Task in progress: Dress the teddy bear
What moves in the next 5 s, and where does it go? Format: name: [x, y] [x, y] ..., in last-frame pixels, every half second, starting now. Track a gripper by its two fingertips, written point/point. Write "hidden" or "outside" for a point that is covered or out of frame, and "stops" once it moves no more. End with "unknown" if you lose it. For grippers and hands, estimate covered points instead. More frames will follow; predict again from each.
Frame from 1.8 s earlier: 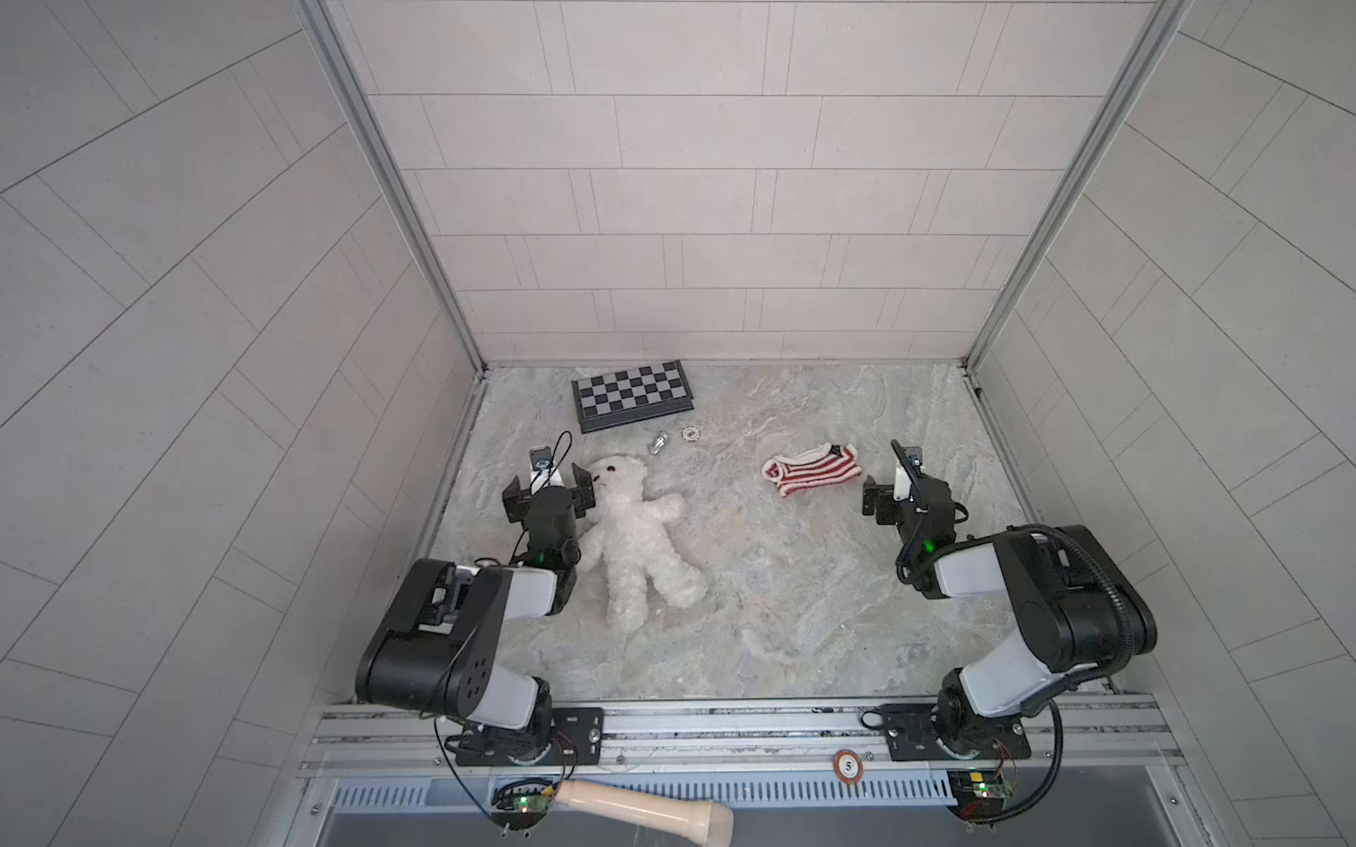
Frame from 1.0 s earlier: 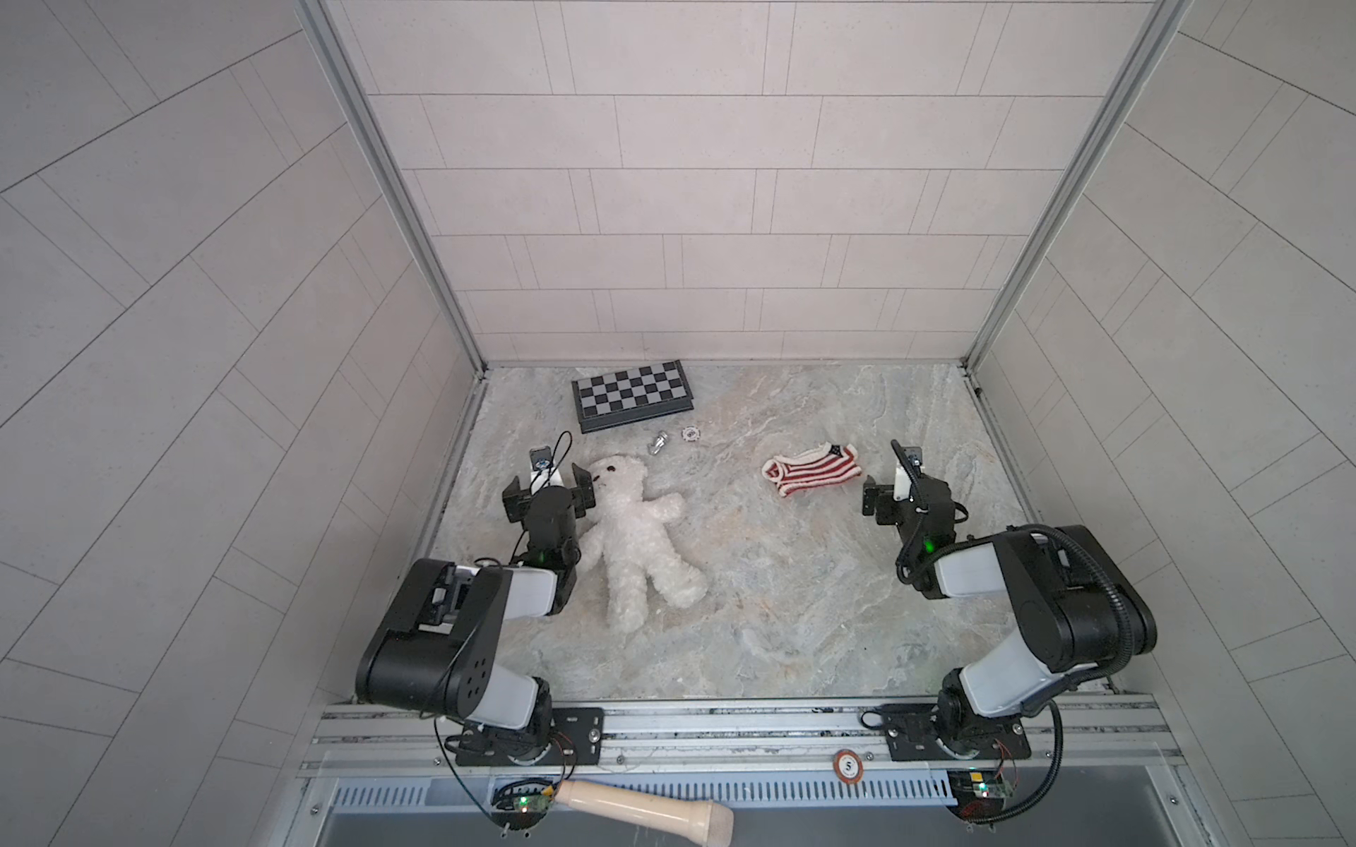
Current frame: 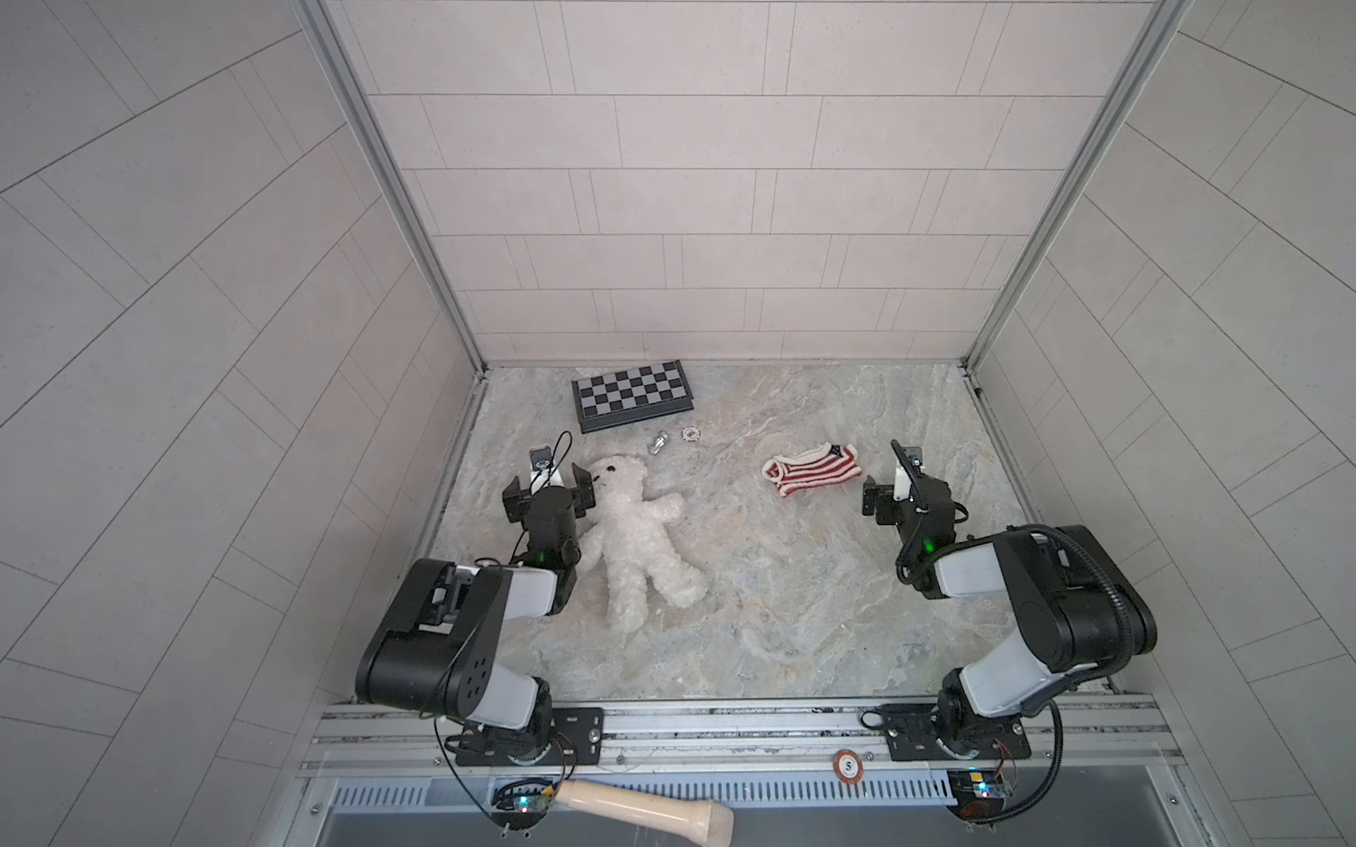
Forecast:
white teddy bear: [634, 538] [634, 538] [634, 538] [670, 511] [730, 467] [837, 426] [893, 438] [911, 457] [905, 469] [808, 500] [760, 534]
red and white striped sweater: [814, 468] [814, 468] [814, 468] hidden hidden [811, 468] [812, 468] [814, 468] [811, 473] [706, 487] [653, 505]
left gripper: [515, 479]/[576, 464] [551, 471]/[595, 468] [587, 464]/[613, 473] [612, 461]/[628, 475] [629, 460]/[639, 477] [679, 452]/[686, 471] [740, 453]/[746, 473] [782, 459]/[786, 481] [780, 472]/[783, 481] [679, 500]/[683, 509] [626, 528]/[631, 535]
right gripper: [867, 479]/[917, 470] [786, 494]/[821, 500] [706, 509]/[725, 530] [702, 501]/[715, 526] [750, 478]/[761, 500] [840, 452]/[848, 472] [892, 463]/[897, 483] [911, 481]/[915, 500] [905, 491]/[912, 510] [824, 518]/[832, 536] [783, 544]/[790, 558]

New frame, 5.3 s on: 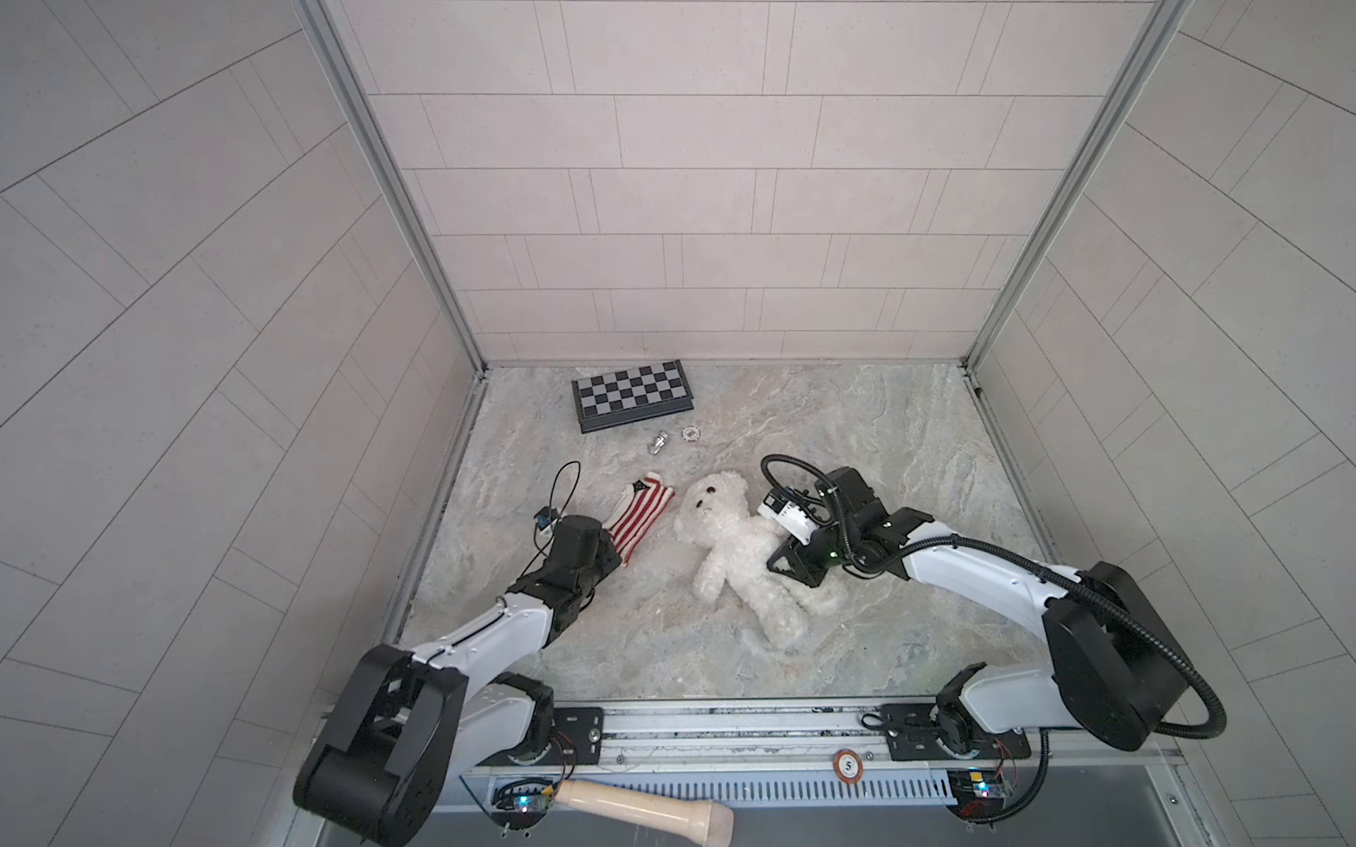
white teddy bear: [748, 553] [754, 551] [754, 551] [754, 553] [759, 584] [770, 588] [781, 591] [792, 595] [803, 595] [810, 589] [814, 585]
left gripper: [610, 544]/[614, 551] [608, 512]/[625, 544] [617, 502]/[627, 540] [617, 502]/[625, 540] [625, 502]/[631, 542] [636, 501]/[642, 534] [646, 500]/[653, 527] [657, 500]/[663, 519] [663, 505]/[670, 520] stops
right gripper: [771, 557]/[778, 570] [769, 523]/[792, 548] [720, 536]/[742, 565] [712, 534]/[731, 561] [731, 580]/[739, 591] [742, 583]/[751, 594] [754, 586]/[762, 596] [765, 589]/[773, 599] [775, 587]/[783, 598] [783, 582]/[792, 592] [789, 579]/[798, 590]

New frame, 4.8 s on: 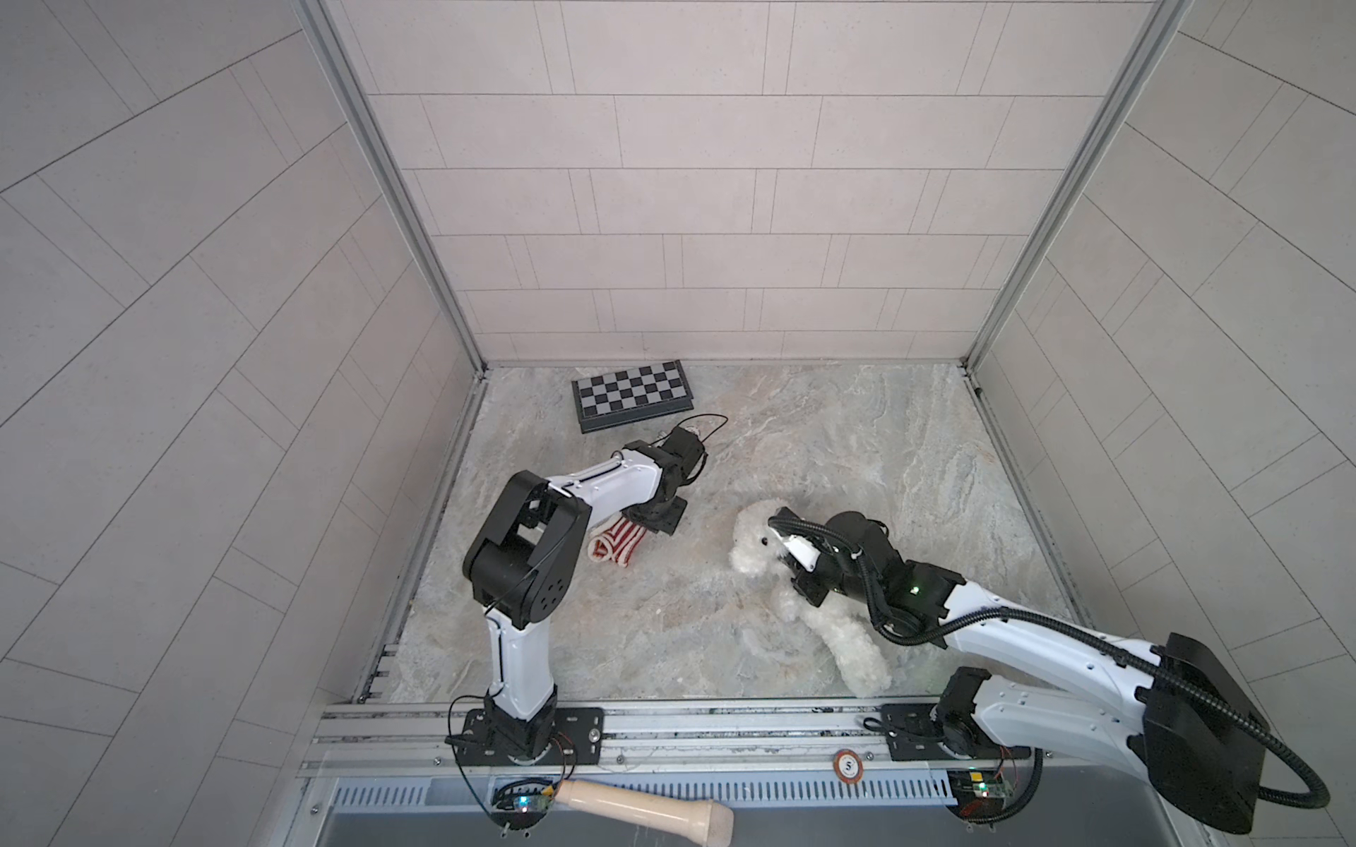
white teddy bear: [814, 584] [814, 587] [774, 604] [772, 617] [775, 611] [782, 608] [781, 612] [780, 615] [781, 617] [788, 624] [778, 587]
red and white striped sweater: [629, 529] [644, 531] [672, 559] [686, 559] [694, 561] [701, 561] [698, 570] [696, 579] [697, 584] [703, 590] [729, 553]
left gripper: [663, 508]/[667, 517] [667, 508]/[672, 517] [697, 534]/[702, 542] [709, 539]/[713, 548] [713, 545]/[715, 554] [710, 551]/[713, 559] [714, 553]/[716, 561] [717, 554]/[719, 563] [725, 557]/[727, 566] [746, 567]/[746, 575] [790, 536]/[787, 544]
right gripper: [788, 578]/[797, 589] [790, 580]/[799, 591] [751, 598]/[759, 609] [748, 613]/[756, 623] [750, 607]/[758, 618] [759, 607]/[767, 617] [759, 614]/[767, 624] [759, 622]/[767, 631] [760, 627]/[768, 636] [770, 633]/[777, 641] [771, 605]/[780, 610]

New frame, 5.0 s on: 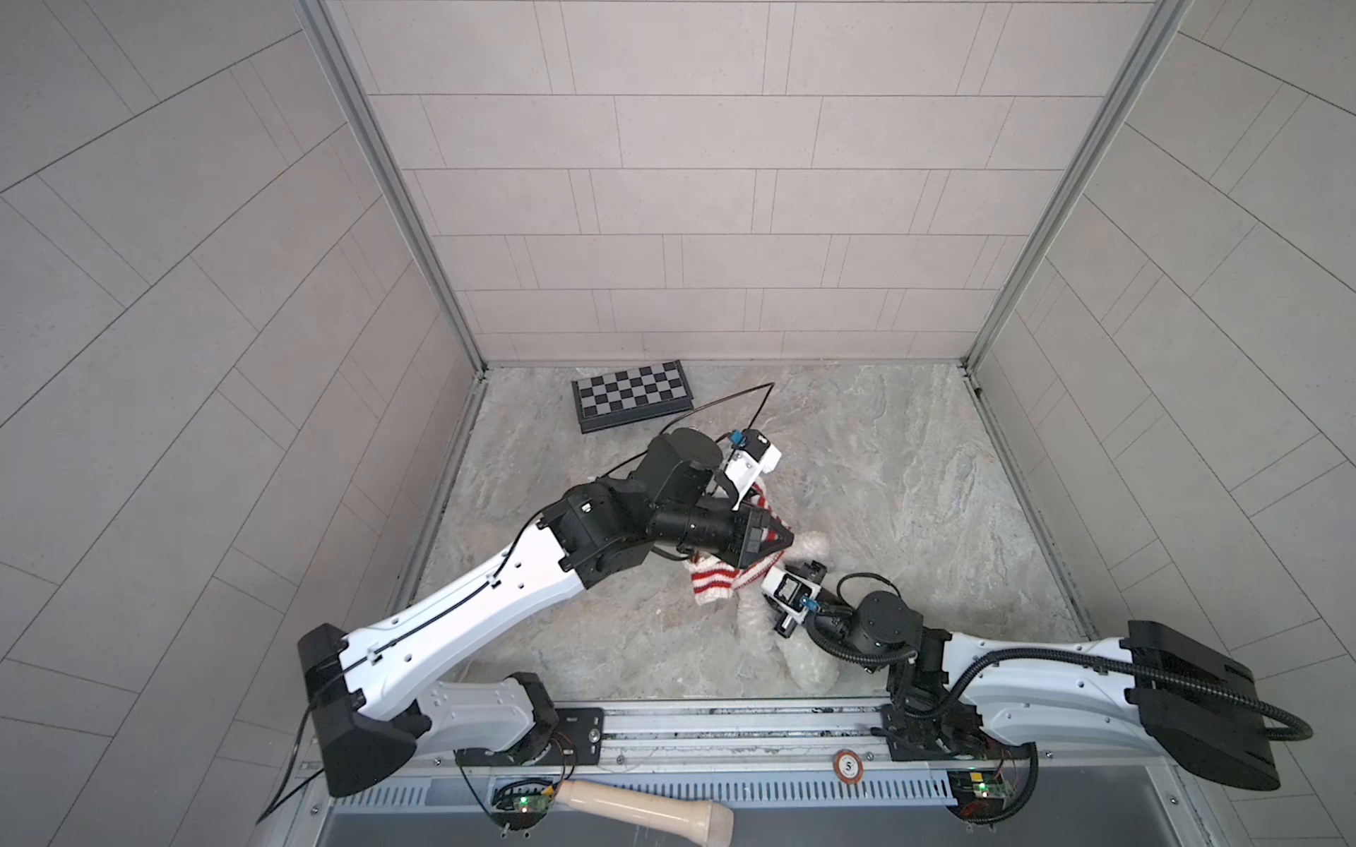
white teddy bear: [778, 584] [767, 570] [765, 563] [765, 566] [765, 567] [763, 566] [741, 536] [719, 507] [723, 490] [729, 504] [732, 508]
red and white striped sweater: [731, 551] [727, 536] [735, 525] [735, 532] [735, 538] [734, 537] [717, 517] [701, 498] [704, 490] [710, 508] [710, 516]
left gripper: [792, 534]/[790, 542] [811, 512]/[809, 519] [732, 504]/[730, 510] [718, 519]/[716, 526] [740, 529]/[738, 536] [742, 528]/[740, 535] [721, 512]/[719, 519] [700, 495]/[698, 503] [696, 501]/[696, 509] [705, 519]/[705, 528] [705, 528]/[705, 536]
right gripper: [771, 603]/[780, 608] [771, 591]/[780, 593] [771, 587]/[780, 588] [775, 593]/[784, 591] [775, 597]/[784, 592] [773, 596]/[786, 585] [762, 586]/[783, 556] [751, 575]/[781, 526] [801, 498]/[823, 472] [764, 509]/[773, 494] [738, 522]/[741, 515]

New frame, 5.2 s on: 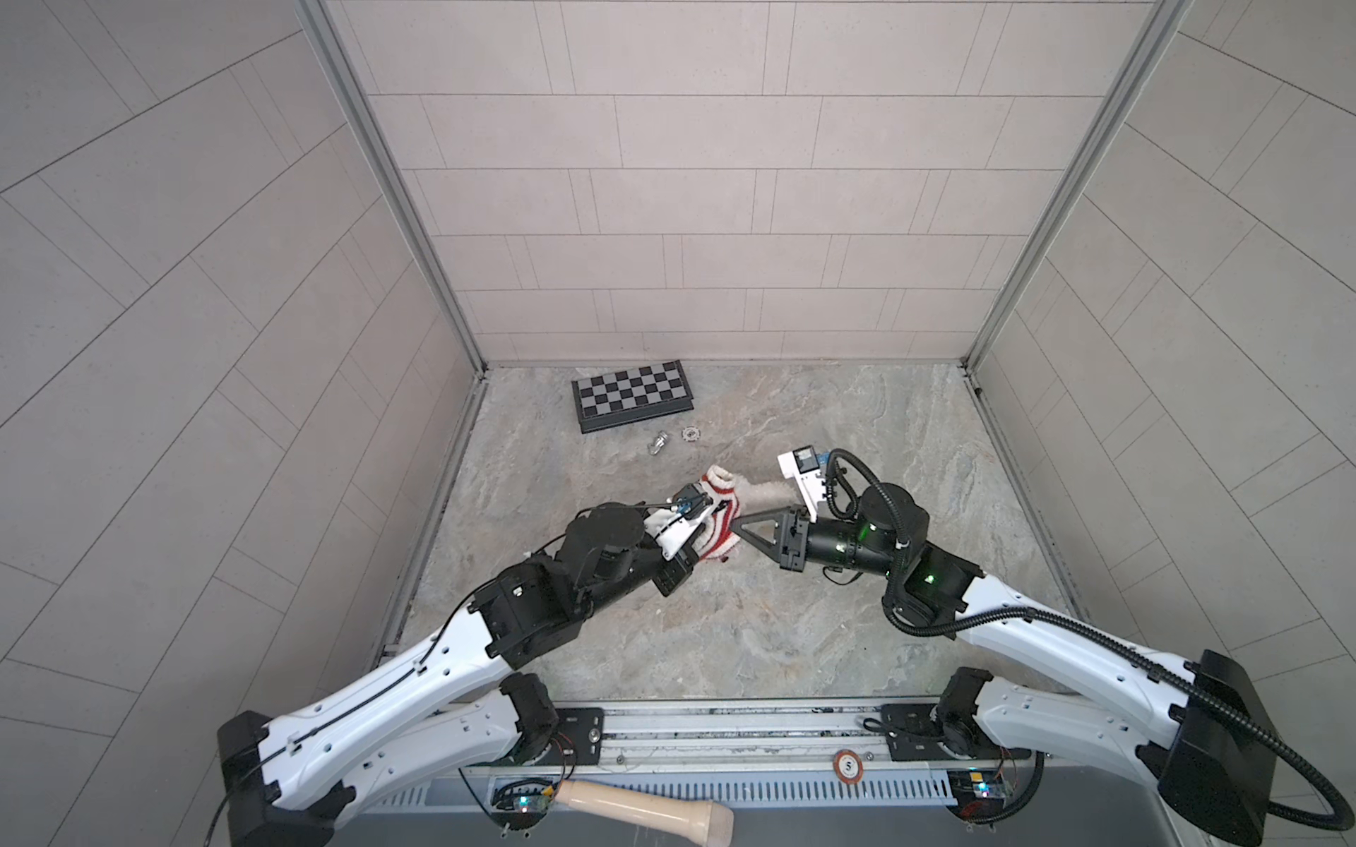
white teddy bear: [733, 508] [729, 514] [725, 520] [731, 487] [733, 467] [733, 464] [731, 464] [731, 464] [732, 468] [728, 476] [725, 484]
red and white striped sweater: [710, 517] [708, 520] [706, 522] [706, 493] [707, 476] [708, 474] [707, 476] [709, 476] [712, 479] [711, 491] [707, 502]
left gripper: [703, 529]/[703, 538] [698, 532]/[698, 540] [692, 535]/[692, 542] [691, 497]/[691, 503] [692, 479]/[692, 485] [695, 476]/[695, 483] [694, 476]/[694, 484] [698, 475]/[698, 483] [703, 477]/[703, 484] [699, 488]/[699, 494] [692, 502]/[692, 508]
right gripper: [731, 527]/[733, 521] [746, 527]/[748, 520] [762, 527]/[764, 519] [748, 558]/[755, 536] [723, 548]/[732, 530] [718, 522]/[730, 507] [716, 513]/[731, 500] [721, 514]/[727, 507] [717, 536]/[721, 530] [726, 551]/[730, 545] [752, 558]/[759, 543]

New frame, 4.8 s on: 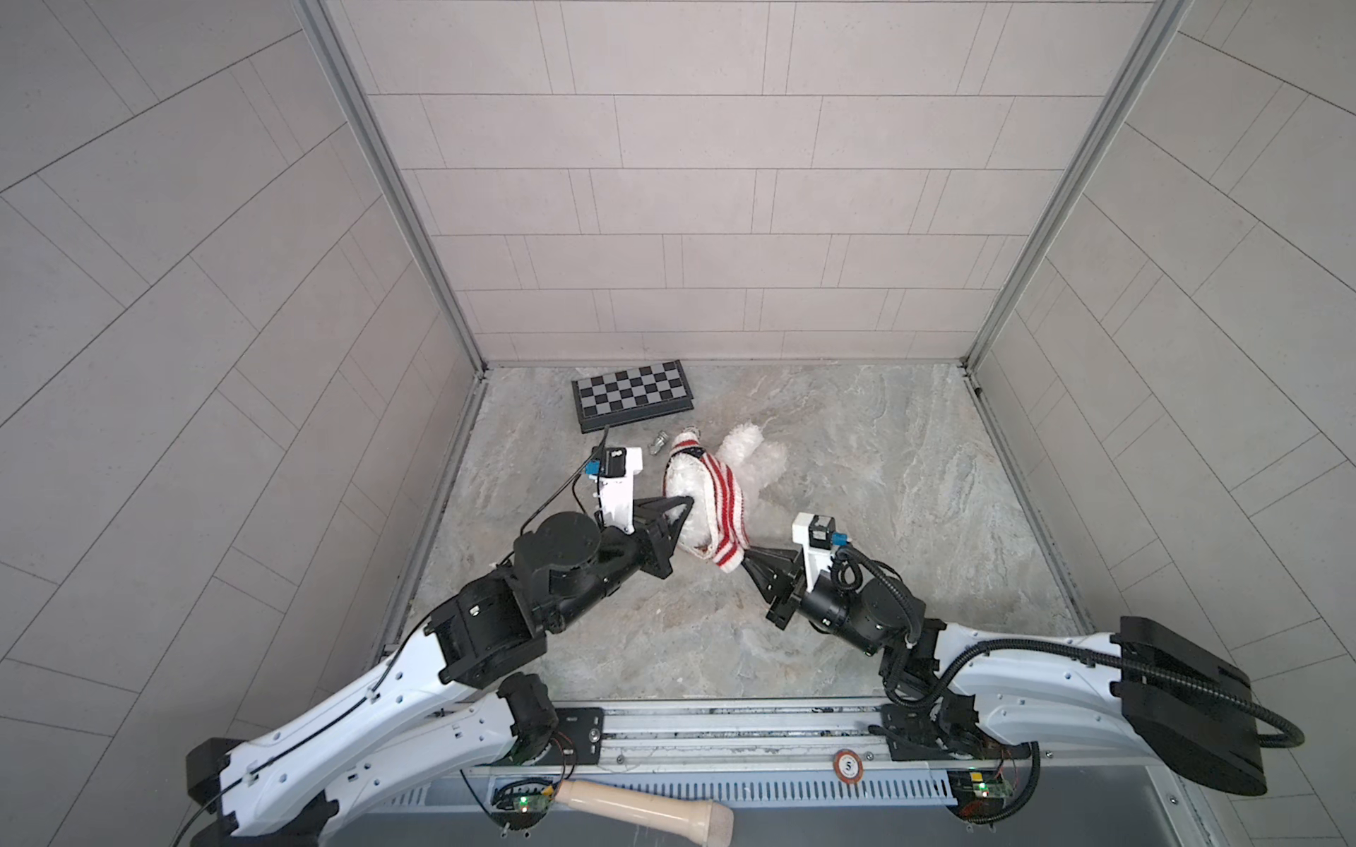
white teddy bear: [722, 483] [729, 485] [737, 507] [739, 517] [737, 521] [738, 522] [739, 526] [738, 519] [730, 478] [736, 460] [737, 454]
red and white striped sweater: [708, 502] [706, 502] [718, 519] [722, 529] [720, 534] [722, 535] [731, 542] [731, 536] [719, 493] [725, 475] [728, 469]
left gripper: [691, 498]/[691, 504] [693, 508]/[693, 515] [705, 524]/[704, 530] [709, 532]/[707, 538] [708, 536]/[706, 542] [707, 537]/[705, 543] [702, 541]/[700, 547] [697, 530]/[696, 536] [688, 491]/[688, 497] [695, 473]/[697, 479] [699, 467]/[701, 473]
right gripper: [739, 555]/[744, 548] [771, 563]/[782, 534] [763, 524]/[768, 507] [761, 510]/[764, 498] [761, 510]/[765, 500] [760, 518]/[760, 508] [775, 525]/[777, 520] [778, 532]/[781, 525] [746, 548]/[757, 525] [723, 534]/[740, 513] [727, 523]/[739, 510]

